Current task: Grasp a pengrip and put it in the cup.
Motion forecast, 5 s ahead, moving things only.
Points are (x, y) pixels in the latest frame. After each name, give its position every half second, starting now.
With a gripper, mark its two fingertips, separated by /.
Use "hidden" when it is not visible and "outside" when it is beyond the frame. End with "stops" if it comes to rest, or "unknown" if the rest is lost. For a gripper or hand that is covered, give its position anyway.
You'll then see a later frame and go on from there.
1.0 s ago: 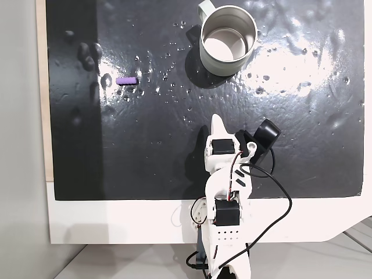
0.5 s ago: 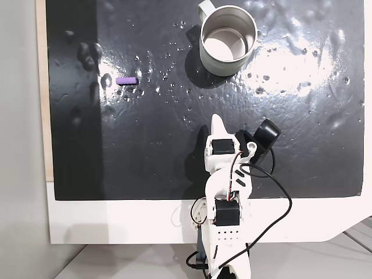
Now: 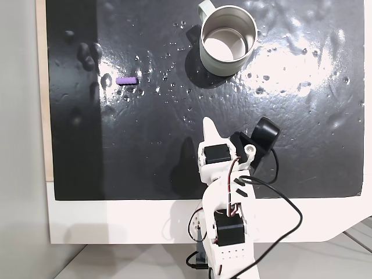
gripper: (210, 120)/(210, 120) (184, 103)/(184, 103) (139, 84)/(139, 84) (119, 85)/(112, 46) (121, 87)/(117, 56) (130, 94)/(127, 70) (123, 89)/(122, 77) (122, 88)/(122, 87) (97, 66)/(96, 64) (166, 55)/(166, 54) (233, 44)/(233, 42)

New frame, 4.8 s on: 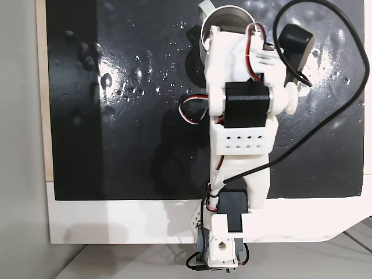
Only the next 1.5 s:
gripper: (220, 47)/(221, 46) (236, 32)/(236, 30) (235, 31)/outside (234, 34)/outside

